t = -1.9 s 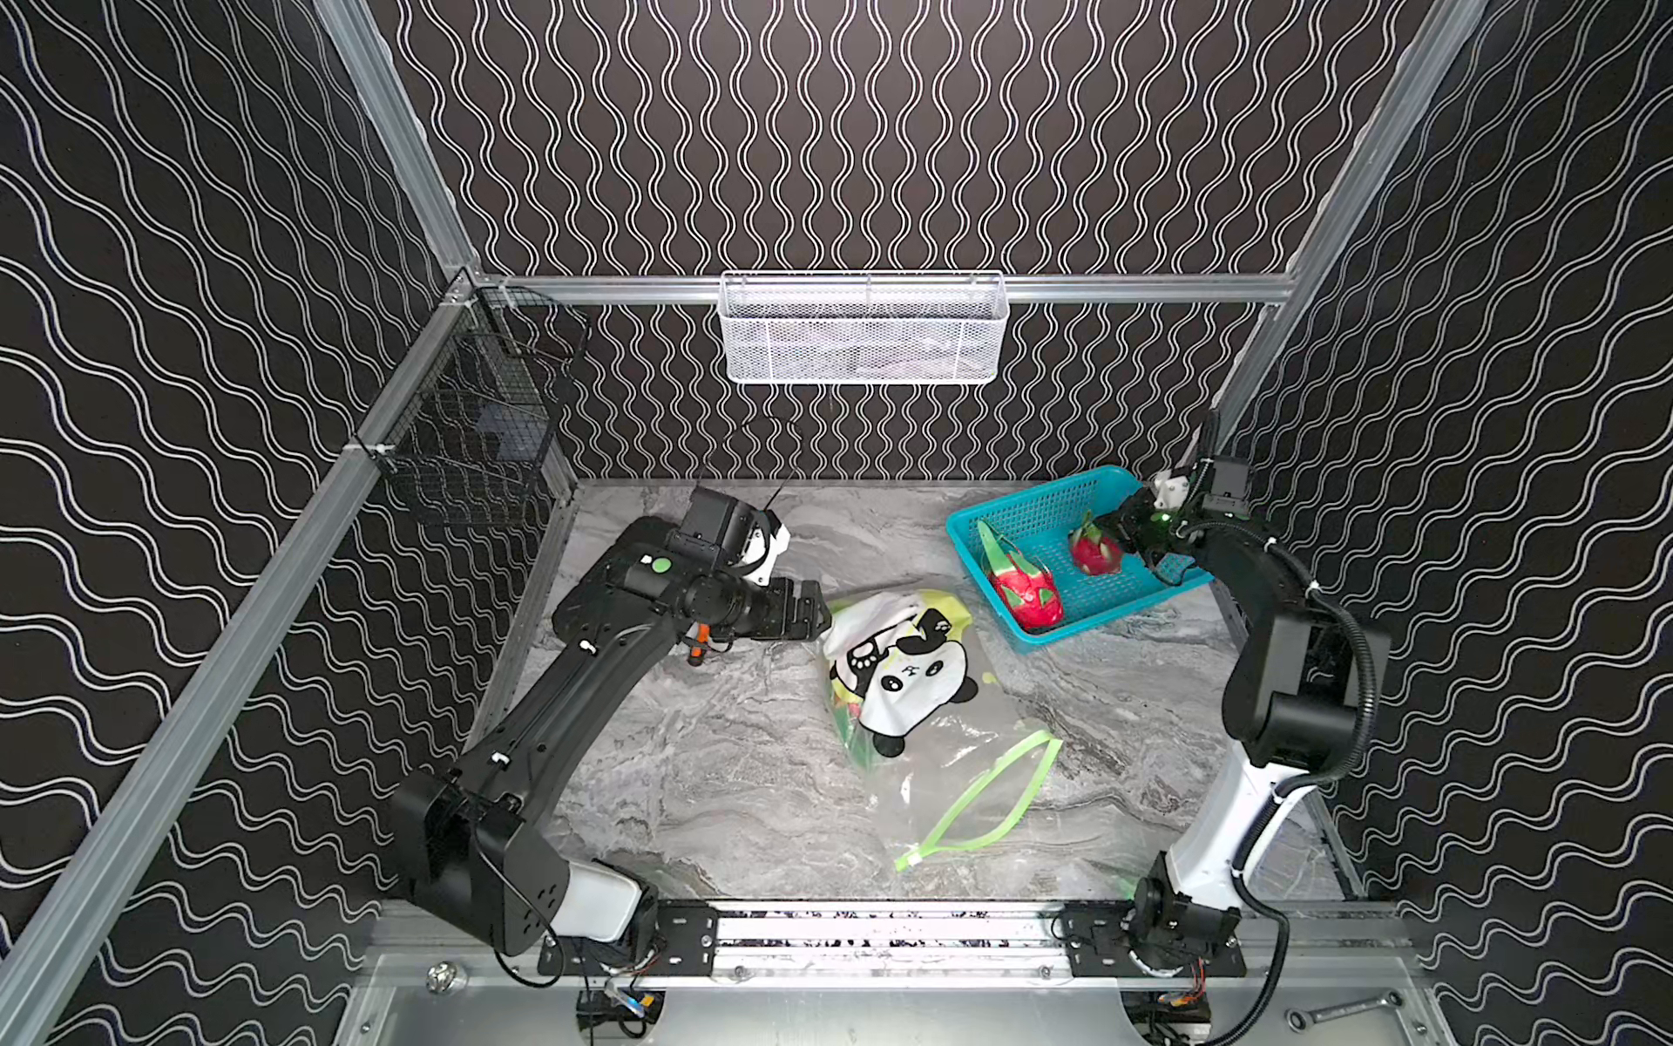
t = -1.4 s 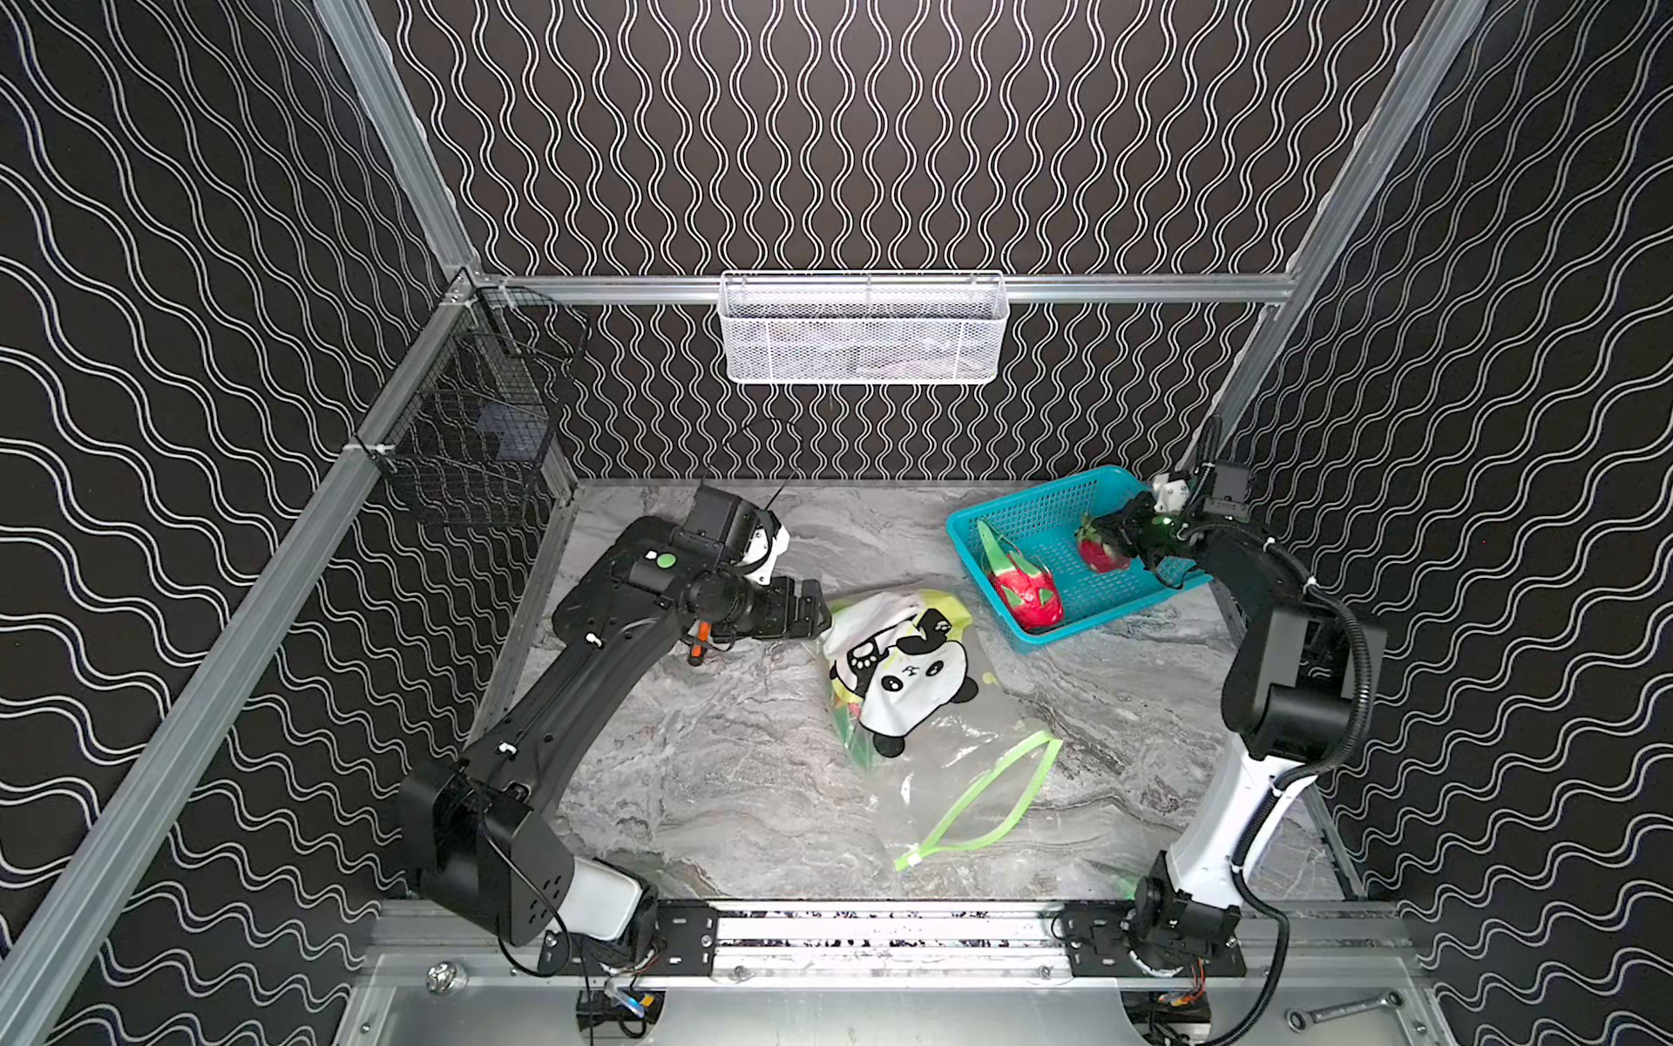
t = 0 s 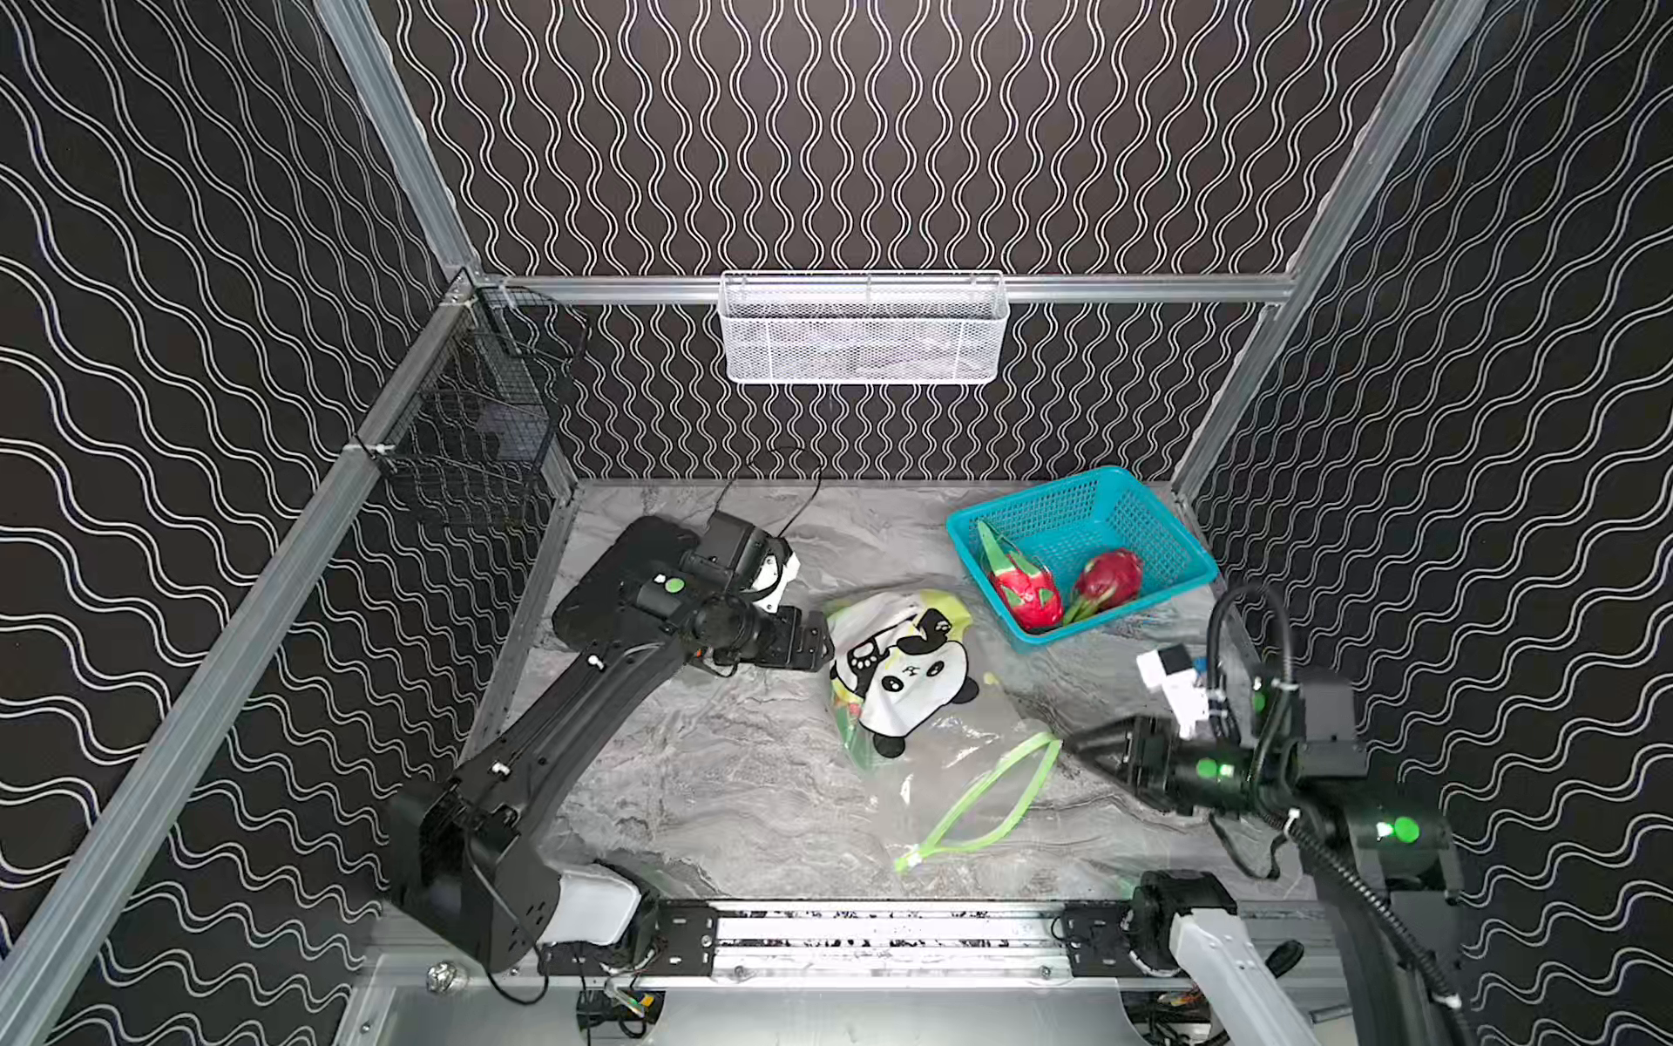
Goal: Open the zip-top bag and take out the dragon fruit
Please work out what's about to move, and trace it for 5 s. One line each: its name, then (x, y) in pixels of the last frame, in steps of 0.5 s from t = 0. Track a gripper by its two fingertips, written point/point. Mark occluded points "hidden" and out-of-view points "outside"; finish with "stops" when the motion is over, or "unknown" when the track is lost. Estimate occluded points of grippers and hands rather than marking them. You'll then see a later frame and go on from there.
panda-print zip-top bag: (933, 724) (933, 724) (923, 719) (909, 707) (912, 696) (892, 702) (891, 699) stops
robot's left gripper: (769, 647)/(832, 650) (784, 629)/(842, 627) (816, 630)/(851, 627) (836, 633)/(838, 633) (853, 609)/(854, 608) (821, 689)/(823, 689) (833, 696)/(834, 696) (812, 678)/(813, 678) stops
robot's right gripper: (1065, 741)/(1080, 753) (1034, 784)/(1041, 799) (929, 774)/(949, 791) (945, 711)/(966, 737) (944, 717)/(963, 744) (895, 725)/(918, 740) (888, 729)/(901, 736) (925, 720)/(925, 721) (923, 738)/(938, 744) (883, 719)/(906, 728) (897, 712)/(901, 714)

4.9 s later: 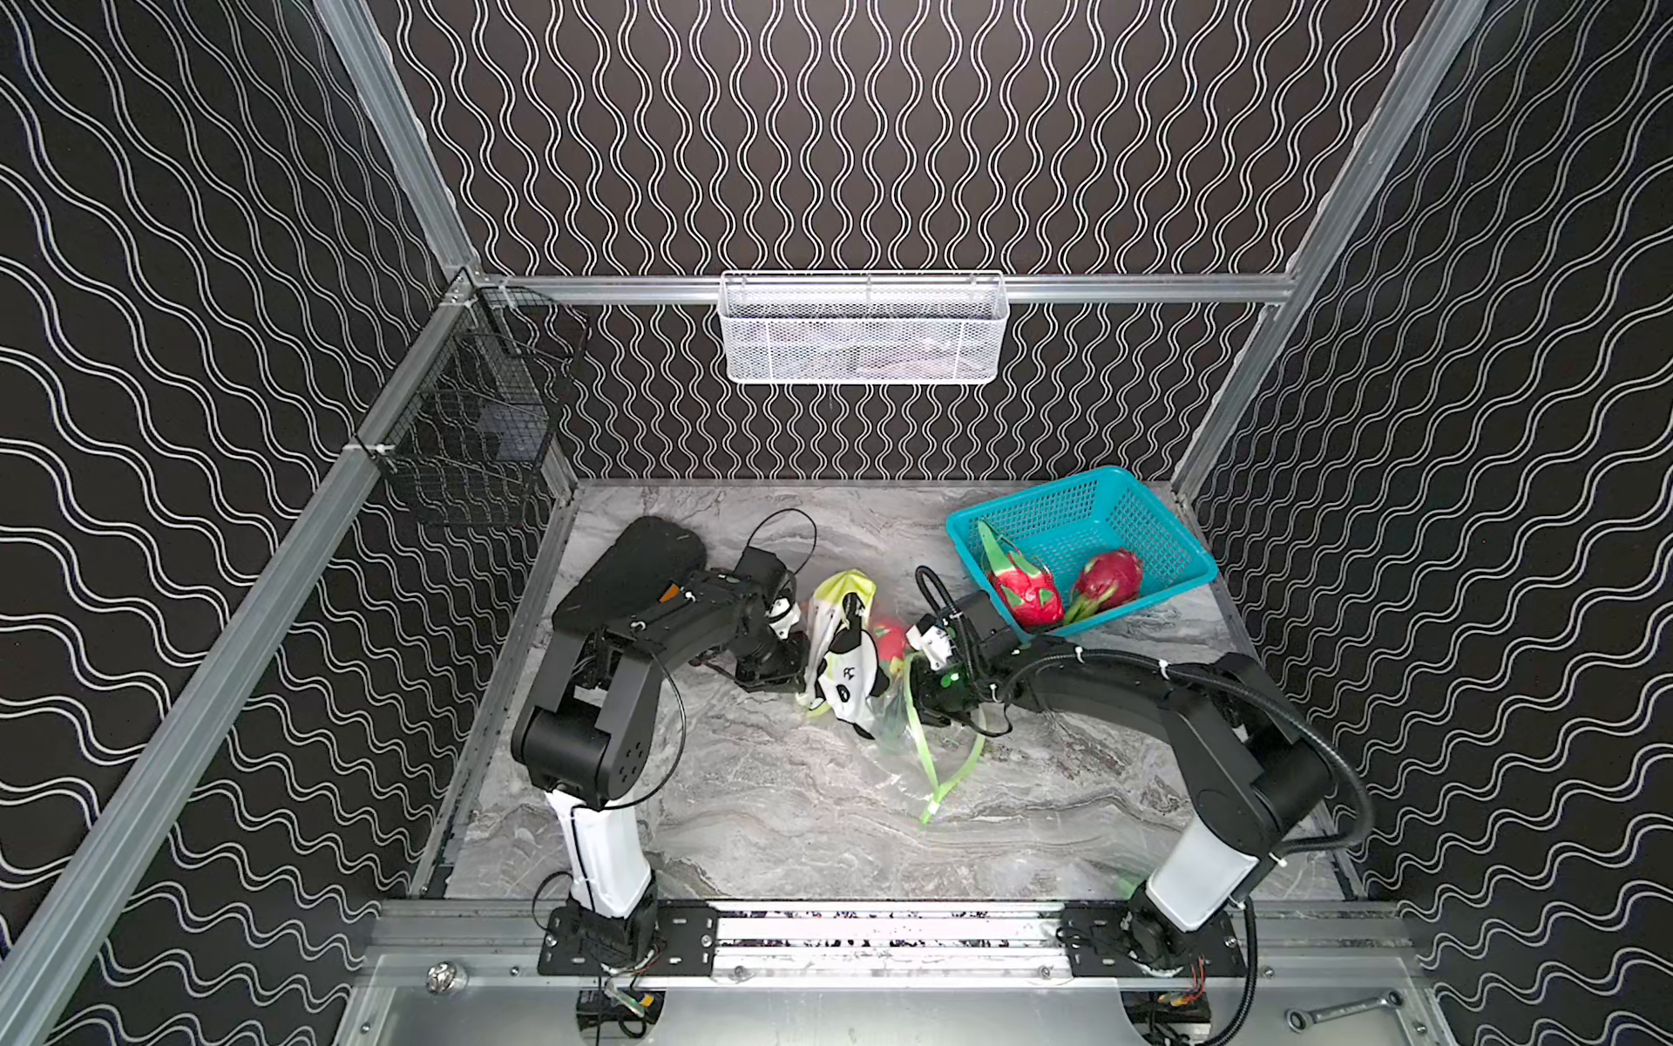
panda-print zip-top bag: (889, 688) (882, 695) (870, 697) (861, 689) (870, 683) (888, 672) (891, 672) (889, 668) (875, 652) (859, 642) (857, 638)
red dragon fruit with long green leaves: (891, 654) (925, 678) (960, 716) (991, 688) (1040, 558) (1085, 510) (1080, 541) stops
robot's left gripper: (803, 686)/(804, 686) (774, 673)/(775, 673) (752, 679)/(753, 679) (732, 667)/(733, 667) (733, 671)/(733, 671) (748, 673)/(748, 673) (752, 672)/(752, 672) (753, 674)/(754, 674) (715, 635)/(764, 613) (729, 614)/(758, 595) (754, 552)/(754, 552)
robot's right gripper: (886, 711)/(892, 713) (937, 731)/(944, 733) (978, 753)/(984, 756) (1017, 791)/(1021, 794) (1032, 586)/(1036, 592) (1073, 512)/(1084, 526) (1084, 578)/(1097, 594) (992, 682)/(1001, 691) (946, 648)/(955, 658) stops

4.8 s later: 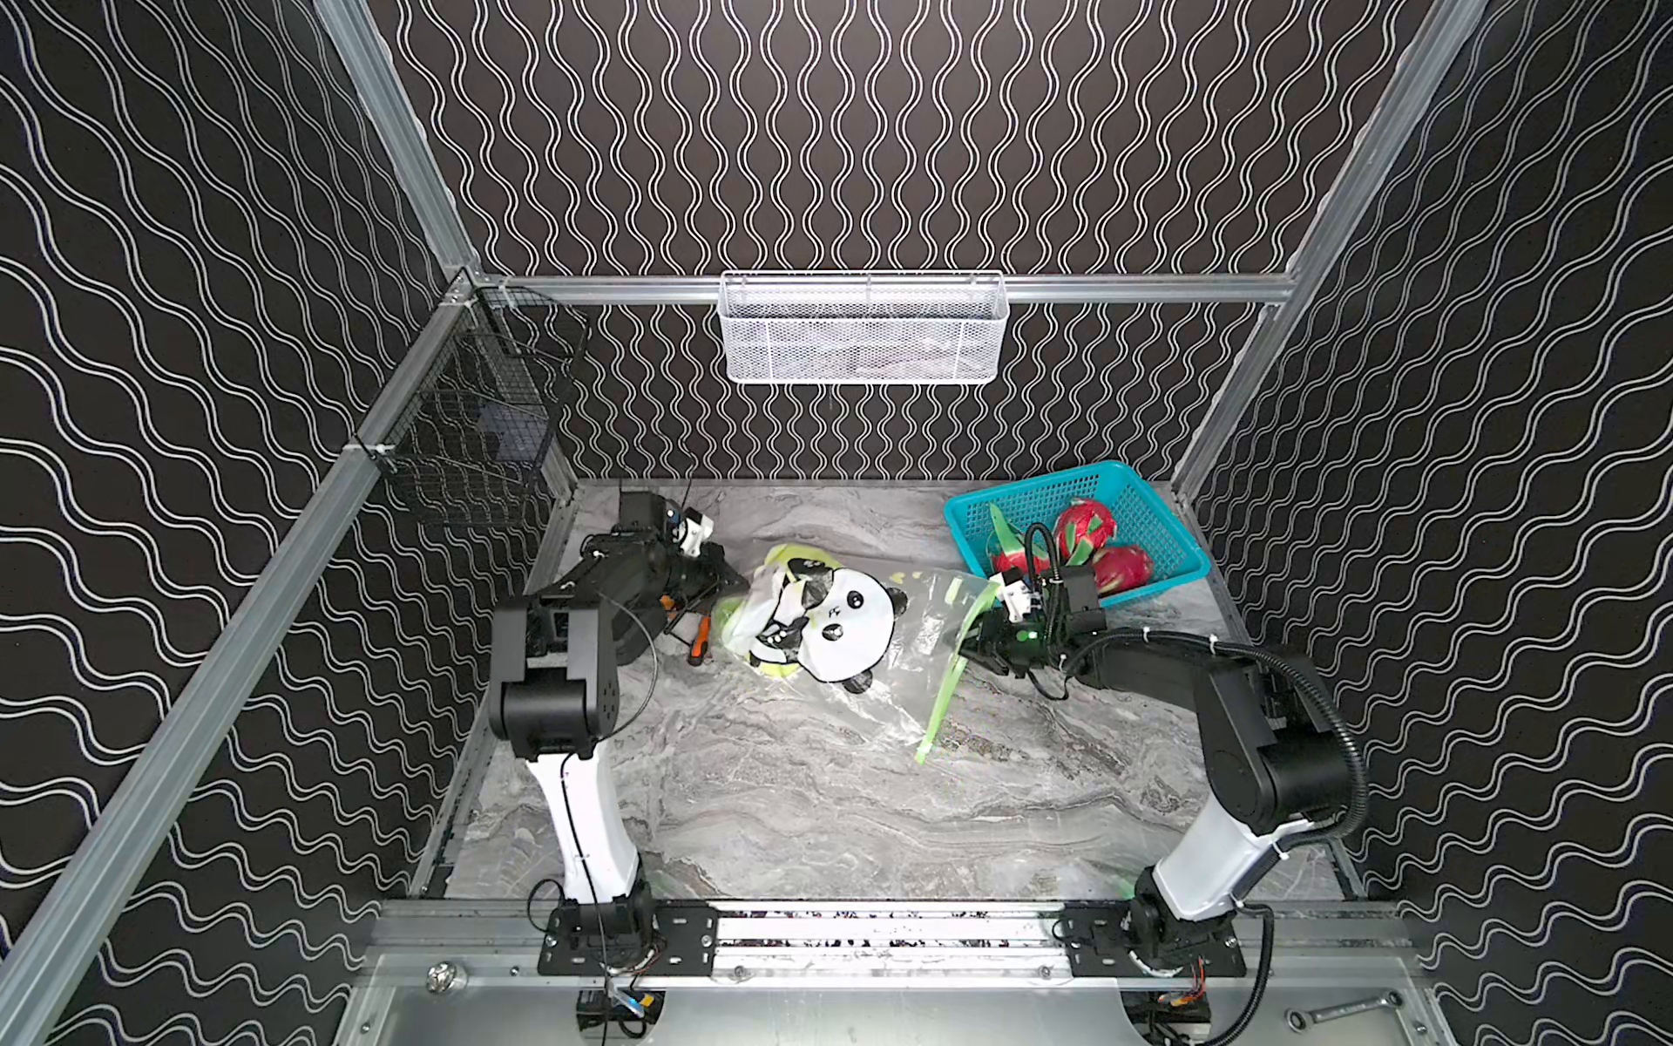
panda-print zip-top bag: (855, 638) (860, 638) (860, 652) (854, 663) (844, 667) (842, 667) (842, 667) (842, 667) (841, 664) (835, 651) (815, 657)
red dragon fruit with green tip: (1022, 567) (1025, 562) (1014, 574) (998, 582) (986, 588) stops
red dragon fruit with long green leaves: (1085, 533) (1093, 536) (1072, 522) (1053, 529) (1047, 550) stops
robot's left gripper: (748, 583)/(749, 581) (791, 543)/(791, 543) (798, 533)/(798, 533) (773, 627)/(773, 626) (772, 651)/(773, 651) (760, 645)/(771, 642) (833, 619)/(880, 627) (909, 671)/(959, 707) (913, 671)/(928, 683) (926, 640)/(927, 640) (895, 661)/(896, 661)
robot's right gripper: (947, 647)/(956, 655) (942, 645)/(950, 651) (940, 656)/(949, 662) (941, 663)/(952, 672) (908, 662)/(919, 669) (910, 670)/(923, 682) (976, 658)/(992, 671) (1032, 685)/(1050, 702) (1021, 694)/(1038, 711) (980, 683)/(989, 692) (916, 679)/(929, 693)

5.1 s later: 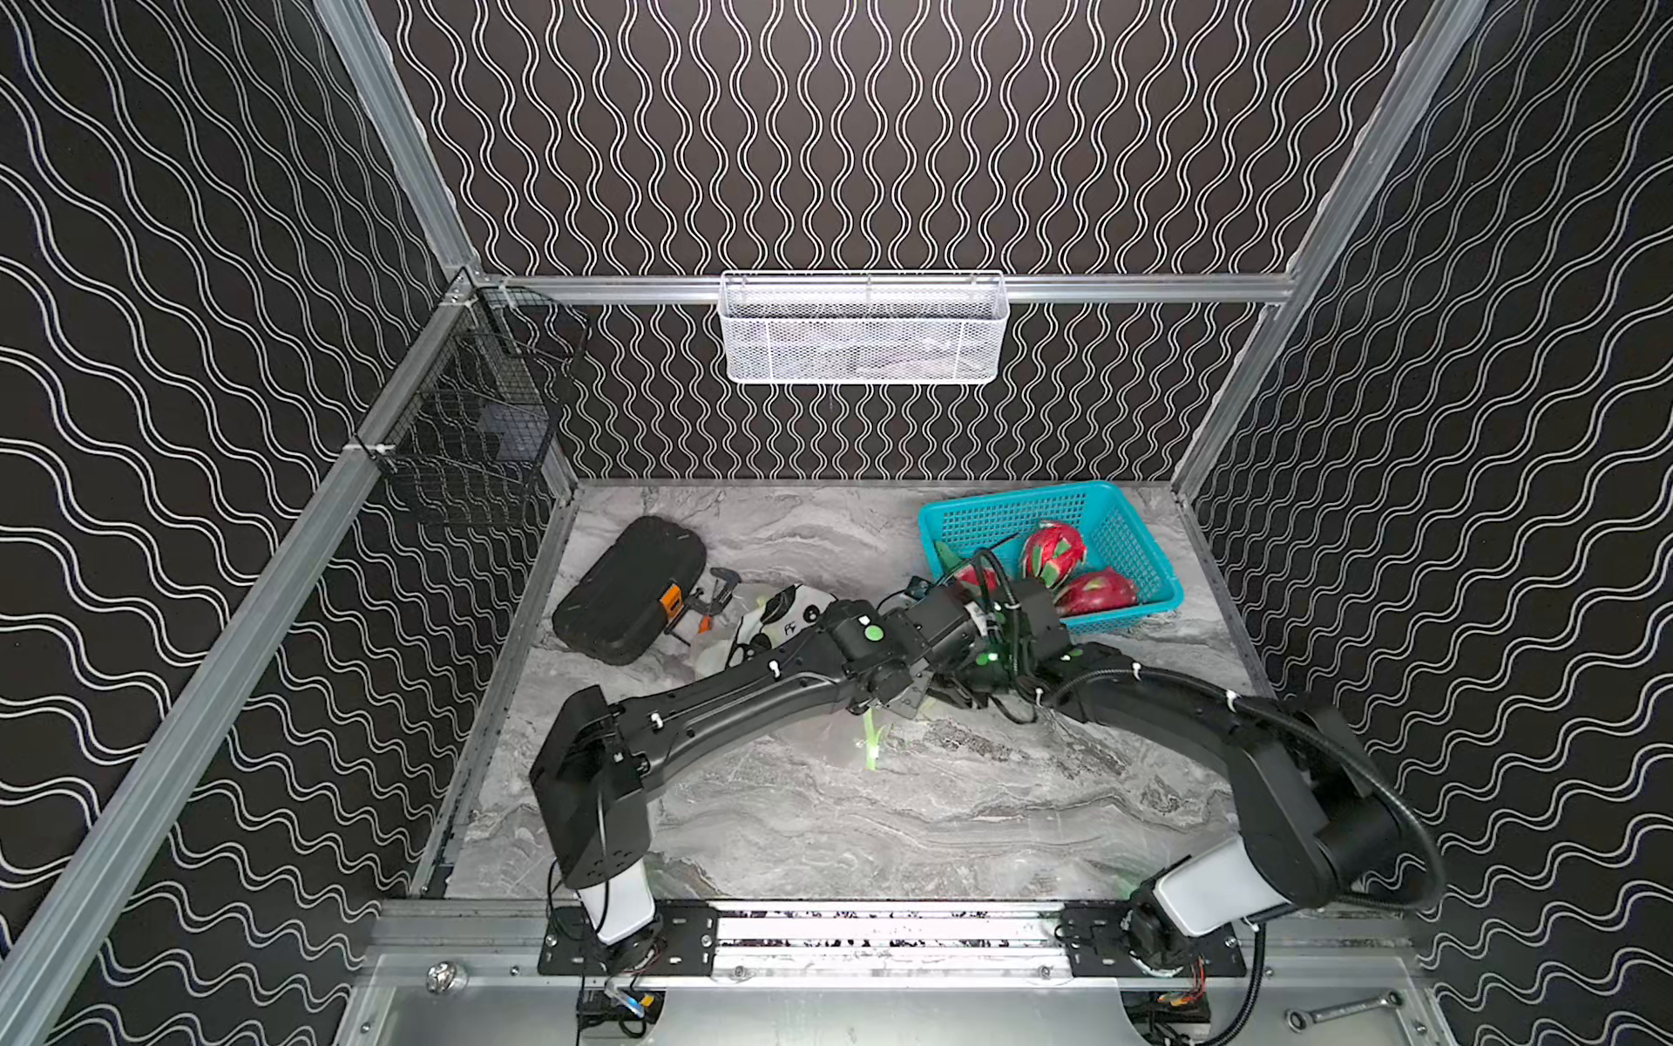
panda-print zip-top bag: (810, 659) (795, 664) (789, 654) (779, 646) (781, 646) (779, 661) (779, 681) (777, 685) (779, 685) (803, 662) (792, 675)
robot's left gripper: (884, 668)/(884, 669) (848, 670)/(848, 670) (852, 680)/(852, 680) (868, 661)/(869, 661) (853, 646)/(853, 646) (832, 662)/(833, 662) (708, 604)/(765, 606) (658, 617)/(720, 606) (706, 597)/(717, 593) (802, 539)/(802, 539) (782, 594)/(782, 593)
robot's right gripper: (897, 671)/(912, 684) (830, 687)/(852, 705) (819, 647)/(840, 678) (791, 611)/(806, 640) (815, 642)/(815, 643) (860, 676)/(861, 677) (817, 659)/(829, 678) (823, 681)/(836, 703) (823, 681)/(837, 704) (827, 661)/(839, 693) (825, 652)/(843, 686)

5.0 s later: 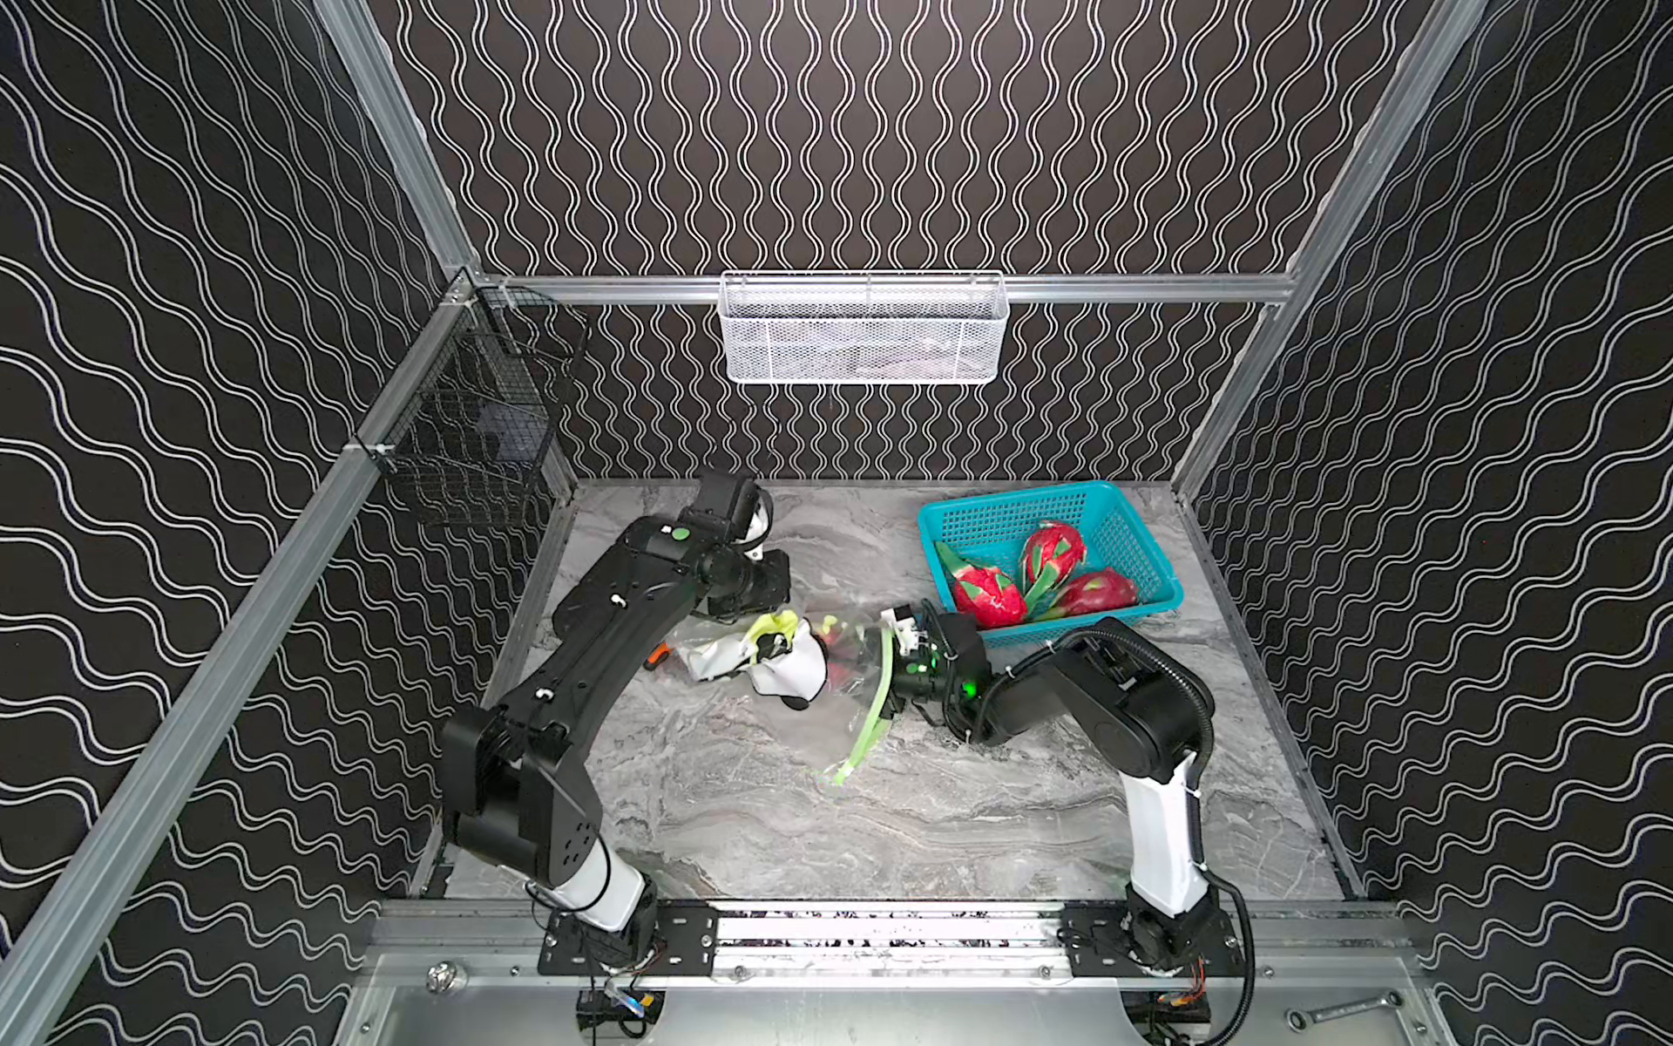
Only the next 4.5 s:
panda-print zip-top bag: (792, 675) (779, 646) (775, 642) (770, 656) (806, 648) (807, 657) (813, 659) (813, 659) (823, 662) (836, 683)
large pink dragon fruit: (813, 654) (805, 638) (796, 641) (794, 660) (870, 629) (1012, 569) (1042, 547) (1051, 565) stops
robot's left gripper: (782, 594)/(782, 593) (771, 603)/(771, 603) (763, 612)/(763, 612) (766, 618)/(766, 618) (736, 598)/(736, 598) (703, 612)/(703, 612) (662, 558)/(722, 541) (600, 630)/(667, 615) (647, 643)/(702, 644) (651, 623)/(712, 626)
robot's right gripper: (825, 652)/(843, 686) (799, 614)/(822, 648) (788, 612)/(812, 644) (778, 645)/(798, 665) (869, 622)/(893, 644) (1016, 547)/(1043, 574) (1079, 498)/(1114, 538) (1107, 587)/(1157, 610) (1092, 619)/(1145, 627) (1064, 640)/(1121, 640)

